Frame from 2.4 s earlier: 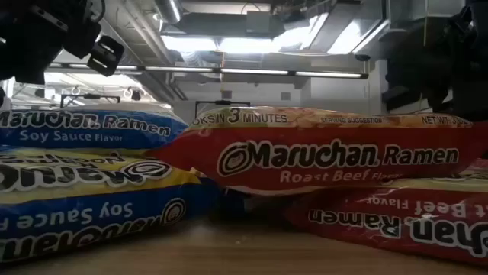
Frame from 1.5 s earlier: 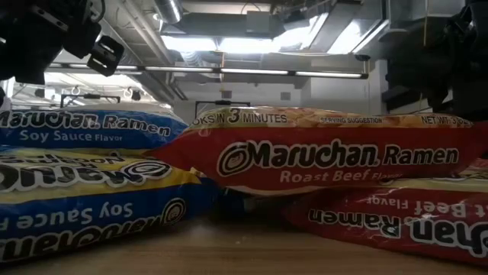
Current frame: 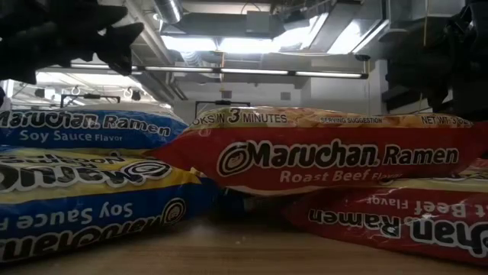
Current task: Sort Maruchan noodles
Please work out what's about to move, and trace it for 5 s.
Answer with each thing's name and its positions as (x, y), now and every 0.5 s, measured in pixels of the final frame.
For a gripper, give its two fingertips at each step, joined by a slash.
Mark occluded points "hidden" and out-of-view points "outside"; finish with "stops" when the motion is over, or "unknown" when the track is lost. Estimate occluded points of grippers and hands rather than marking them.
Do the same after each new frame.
robot's left gripper: (142, 24)/(128, 10) (147, 16)/outside outside (170, 17)/outside (138, 47)/(115, 7) (120, 114)/(98, 87) (130, 127)/(110, 109) (150, 119)/(137, 102) (171, 14)/outside (182, 19)/outside (188, 54)/(171, 16)
robot's right gripper: (391, 60)/(388, 75) (391, 60)/(387, 75) (389, 53)/(387, 71) (389, 54)/(387, 71) (389, 65)/(387, 79) (387, 72)/(386, 85) (387, 73)/(386, 85) (387, 73)/(386, 86) (387, 74)/(386, 86) (386, 76)/(387, 87) (386, 69)/(387, 90)

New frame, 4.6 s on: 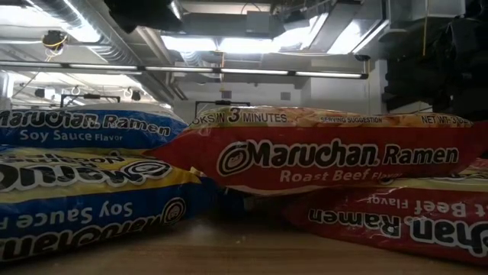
blue soy sauce ramen packet: (80, 131) (80, 131) (80, 131) (83, 133) (94, 137) (98, 135) (117, 102) (149, 67) (158, 88) (162, 114) (161, 128)
blue soy sauce ramen packet: (88, 200) (88, 200) (88, 200) (90, 200) (97, 202) (100, 204) stops
red roast beef ramen packet: (324, 150) (324, 150) (324, 150) (326, 150) (337, 153) (348, 154) (360, 154) (363, 150) stops
red roast beef ramen packet: (408, 212) (408, 212) (408, 212) (409, 213) (416, 213) (421, 213) (425, 214) stops
robot's left gripper: (182, 25)/outside (174, 76)/(152, 40) (155, 52)/(130, 21) (138, 99)/(124, 88) (134, 136)/(123, 132) (129, 137)/(126, 137) (155, 83)/(155, 83) (172, 24)/(172, 24) (173, 83)/(173, 83) (171, 106)/(171, 106) (168, 120)/(168, 120)
robot's right gripper: (386, 76)/(387, 87) (387, 68)/(386, 91) stops

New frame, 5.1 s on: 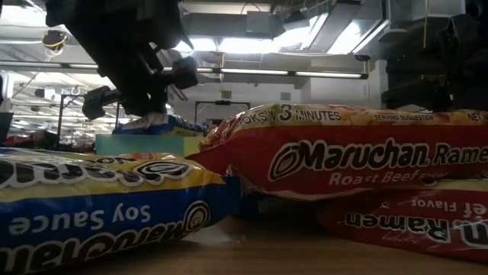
blue soy sauce ramen packet: (101, 206) (101, 206) (101, 206) (101, 206) (101, 206) (101, 206) (93, 189) (65, 183) (65, 202) (91, 159) (110, 104)
robot's left gripper: (167, 124)/(167, 124) (164, 130)/(167, 129) (169, 104)/(179, 100) (117, 63)/(115, 46) outside outside outside outside outside outside (84, 7)/(84, 7)

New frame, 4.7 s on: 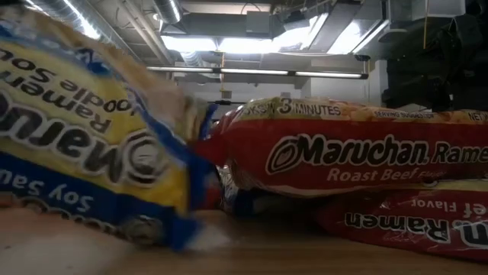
blue soy sauce ramen packet: (85, 136) (126, 83) (156, 64) (166, 87) (175, 97) (169, 102) (165, 114) (165, 119) (138, 127) (131, 129) (130, 129)
robot's left gripper: (14, 32)/(14, 32) (111, 0)/(111, 0) (151, 31)/(151, 31) (159, 54)/(159, 54) (166, 73)/(166, 73) (154, 72)/(154, 72) (153, 83)/(153, 83) (147, 90)/(153, 89) (124, 84)/(136, 85) (108, 92)/(113, 94) (121, 106)/(121, 106)

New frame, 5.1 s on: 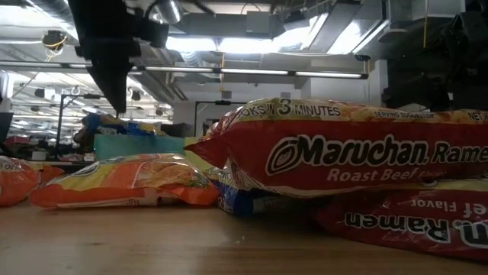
blue soy sauce ramen packet: (130, 129) (133, 134) (136, 139) (137, 141) (137, 141) (137, 141) hidden hidden hidden hidden hidden
red roast beef ramen packet: (361, 147) (361, 147) (361, 147) (361, 147) (361, 147) (360, 148) (355, 150) (353, 152) (352, 156) (335, 146) (298, 113)
robot's left gripper: (123, 114)/(123, 114) (143, 136)/(143, 136) (181, 88)/(182, 87) outside (226, 59)/(181, 63) (245, 91)/(194, 130) (256, 124)/(212, 179) (266, 132)/(224, 188) (261, 139)/(241, 168) (250, 113)/(249, 113) outside
robot's right gripper: (389, 66)/(386, 89) (389, 66)/(386, 89) (395, 59)/(386, 87) (395, 80)/(384, 106) (394, 83)/(383, 109) (394, 83)/(383, 109) (394, 84)/(384, 109) (392, 84)/(383, 109) stops

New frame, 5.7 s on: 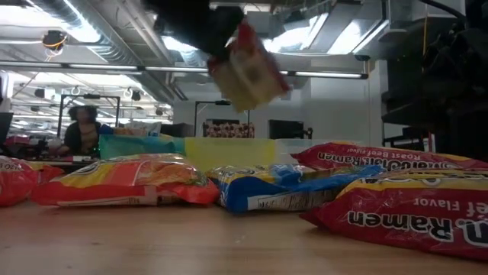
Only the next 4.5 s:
red roast beef ramen packet: (247, 68) (236, 95) (226, 123) (220, 139) hidden hidden hidden hidden hidden hidden
robot's left gripper: (229, 57)/(229, 57) (215, 101)/(215, 101) (214, 123)/(215, 124) (214, 134)/(220, 135) (265, 77)/(268, 69) (321, 77)/(327, 68) (326, 126)/(335, 124) (326, 141)/(335, 144) (323, 153)/(328, 154) (323, 153)/(323, 153)
robot's right gripper: (390, 92)/(384, 116) (390, 94)/(384, 117) (390, 94)/(385, 117) (391, 94)/(385, 117) (391, 95)/(385, 118) (391, 98)/(386, 120) (392, 101)/(386, 122) (393, 104)/(387, 124) (393, 105)/(387, 125) (398, 119)/(394, 140)

